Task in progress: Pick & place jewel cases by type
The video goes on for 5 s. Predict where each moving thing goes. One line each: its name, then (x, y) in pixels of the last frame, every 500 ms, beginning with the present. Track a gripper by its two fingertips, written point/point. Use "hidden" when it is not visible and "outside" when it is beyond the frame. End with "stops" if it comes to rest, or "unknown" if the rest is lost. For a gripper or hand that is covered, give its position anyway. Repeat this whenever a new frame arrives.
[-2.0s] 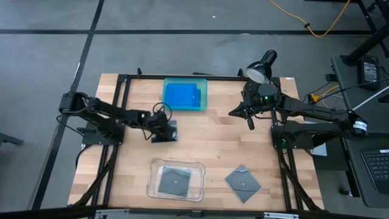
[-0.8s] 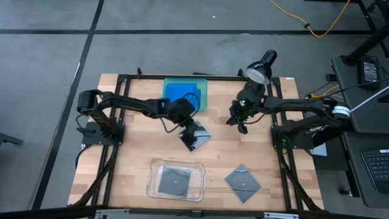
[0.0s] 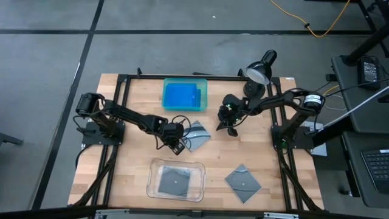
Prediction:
black square jewel case: (194, 136) (196, 134) (197, 134) (198, 133) (199, 133) (199, 133) (198, 133) (198, 133) (198, 132) (197, 129) (197, 128)
robot's left gripper: (178, 146)/(178, 146) (181, 140)/(181, 140) (184, 127)/(184, 127) (184, 129)/(184, 129) (177, 129)/(177, 129) (182, 129)/(185, 129) (180, 132)/(185, 131) (185, 134)/(190, 133) (186, 132)/(191, 131) (188, 126)/(192, 125) (192, 124)/(195, 123)
robot's right gripper: (218, 129)/(218, 129) (216, 129)/(216, 129) (216, 129)/(216, 129) (216, 131)/(216, 131) (215, 132)/(215, 132) (214, 132)/(214, 132) (211, 133)/(211, 133) stops

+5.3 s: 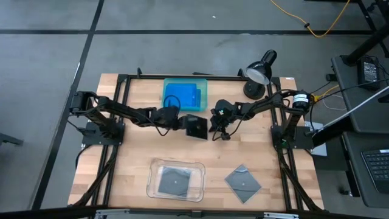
black square jewel case: (196, 127) (197, 126) (197, 125) (197, 122) (189, 113) (169, 102) (165, 103) (166, 108) (170, 111) (166, 108) (170, 134)
robot's left gripper: (189, 126)/(193, 125) (186, 123)/(190, 123) (192, 125)/(193, 125) (193, 123)/(194, 123) (183, 109)/(183, 109) (162, 104)/(162, 104) (159, 107)/(159, 108) (157, 112)/(158, 113) (161, 118)/(161, 119) (154, 112)/(154, 113) (160, 136)/(160, 137)
robot's right gripper: (209, 131)/(209, 131) (210, 132)/(210, 132) (210, 132)/(210, 132) (210, 132)/(210, 132) (212, 122)/(212, 122) (213, 117)/(213, 117) (212, 117)/(212, 117) (210, 115)/(210, 115) (210, 115)/(210, 115) (210, 115)/(210, 115) (210, 128)/(210, 128)

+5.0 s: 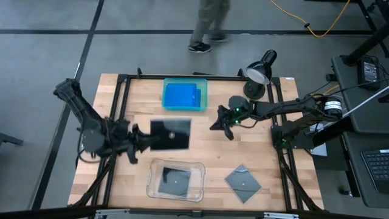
black square jewel case: (170, 134) (176, 163) (180, 185) (179, 183) (178, 178) (173, 178) (170, 179) (166, 180) (162, 181) (173, 182) (173, 182)
robot's left gripper: (160, 136)/(160, 137) (168, 167)/(168, 167) (171, 188)/(172, 188) (173, 178)/(173, 179) (171, 177)/(171, 177) (169, 177)/(171, 178) (167, 179)/(171, 181) (160, 186)/(165, 189) (144, 181)/(149, 184) (140, 167)/(145, 170) (147, 144)/(151, 147)
robot's right gripper: (210, 128)/(210, 128) (211, 142)/(211, 142) (211, 141)/(211, 140) (211, 141)/(211, 141) (211, 141)/(211, 141) (213, 141)/(212, 141) (213, 143)/(213, 143) (214, 143)/(214, 143) (214, 144)/(214, 144) (217, 146)/(217, 146) (227, 160)/(227, 159)

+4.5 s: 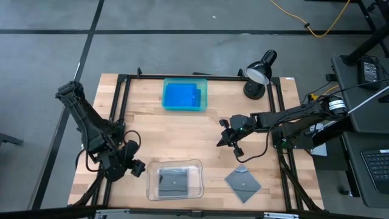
black square jewel case: (243, 184) (243, 184) (243, 184) (239, 180) (235, 176) (219, 153) (211, 140) (211, 140) (210, 142) stops
robot's left gripper: (140, 167)/(145, 170) (147, 144)/(151, 147) (141, 127)/(146, 131) (142, 126)/(146, 130) (142, 126)/(147, 129) (143, 125)/(147, 128) (143, 125)/(147, 128) (144, 121)/(149, 124) (144, 117)/(149, 119) stops
robot's right gripper: (217, 146)/(217, 146) (227, 160)/(227, 159) (237, 177)/(237, 177) (243, 185)/(243, 185) (235, 176)/(235, 176) (218, 151)/(218, 150) (210, 127)/(210, 126) (228, 132)/(228, 132) (221, 142)/(221, 142) (213, 141)/(213, 141) (223, 159)/(223, 159)

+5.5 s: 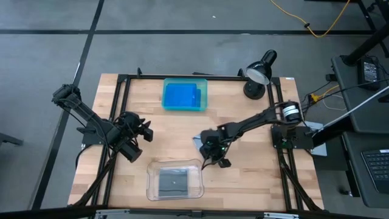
black square jewel case: (208, 145) (207, 137) (206, 131) (206, 130) (206, 130) (206, 130) (206, 130) (204, 130) (201, 130) stops
robot's left gripper: (146, 119)/(150, 121) (147, 120)/(152, 123) (147, 120)/(152, 122) (150, 121)/(155, 123) (166, 127)/(172, 128) (175, 124)/(180, 122) (180, 131)/(185, 131) (182, 130)/(187, 131) (181, 129)/(187, 130) (182, 130)/(187, 130) (187, 132)/(192, 132)
robot's right gripper: (214, 164)/(214, 164) (204, 157)/(204, 157) (197, 146)/(197, 146) (197, 130)/(197, 129) (219, 120)/(219, 120) (226, 122)/(226, 122) (219, 126)/(219, 126) (221, 128)/(221, 128) (215, 132)/(215, 132) (210, 132)/(210, 132) (210, 133)/(210, 133)

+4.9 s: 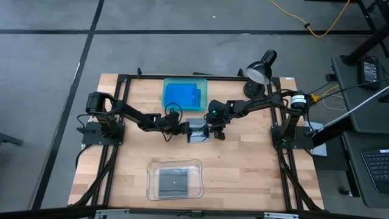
black square jewel case: (198, 130) (199, 128) (199, 128) (202, 127) (199, 128) (199, 129) (196, 129) (189, 125) (181, 130) (174, 140) (176, 143)
robot's left gripper: (187, 132)/(192, 132) (189, 127)/(193, 127) (190, 127)/(194, 127) (196, 125)/(199, 125) (194, 128)/(198, 128) (193, 128)/(194, 128) (192, 133)/(192, 133) (181, 123)/(181, 124) (172, 131)/(172, 132) (156, 138)/(157, 138) (166, 146)/(166, 147)
robot's right gripper: (210, 133)/(210, 133) (210, 133)/(210, 133) (211, 133)/(211, 133) (210, 133)/(210, 133) (210, 133)/(210, 133) (210, 134)/(210, 133) (217, 131)/(217, 131) (217, 127)/(217, 127) (207, 131)/(207, 131) (203, 138)/(203, 137) (203, 139)/(203, 139)

